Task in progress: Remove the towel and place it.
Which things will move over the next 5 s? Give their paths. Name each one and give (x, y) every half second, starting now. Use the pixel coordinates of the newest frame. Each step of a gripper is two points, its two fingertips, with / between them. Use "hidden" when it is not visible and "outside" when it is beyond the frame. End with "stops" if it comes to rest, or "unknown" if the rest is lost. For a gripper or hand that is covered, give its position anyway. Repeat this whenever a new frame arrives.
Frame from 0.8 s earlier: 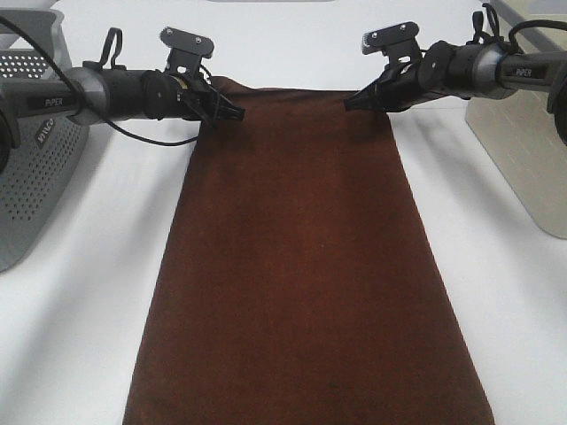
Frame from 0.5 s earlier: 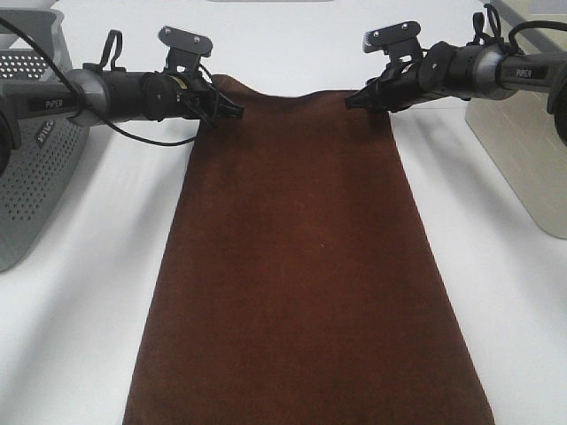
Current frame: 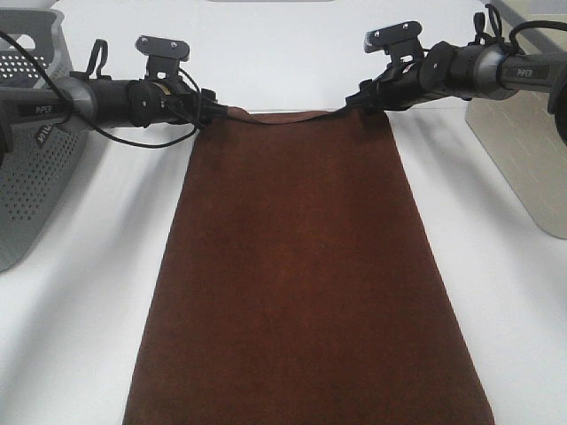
left gripper: (225, 108)/(225, 115) (226, 107)/(226, 114) (227, 115)/(228, 125) (227, 118)/(230, 128) (227, 117)/(230, 127) (236, 117)/(241, 132) (232, 109)/(238, 124) (216, 84)/(225, 94) (199, 49)/(212, 55) (190, 30)/(206, 34) outside
right gripper: (347, 99)/(350, 107) (348, 95)/(351, 103) (348, 98)/(354, 110) (347, 102)/(356, 117) (347, 108)/(356, 124) (347, 110)/(356, 127) (347, 110)/(356, 127) (353, 91)/(373, 102) (361, 60)/(401, 60) (366, 43)/(415, 37) outside

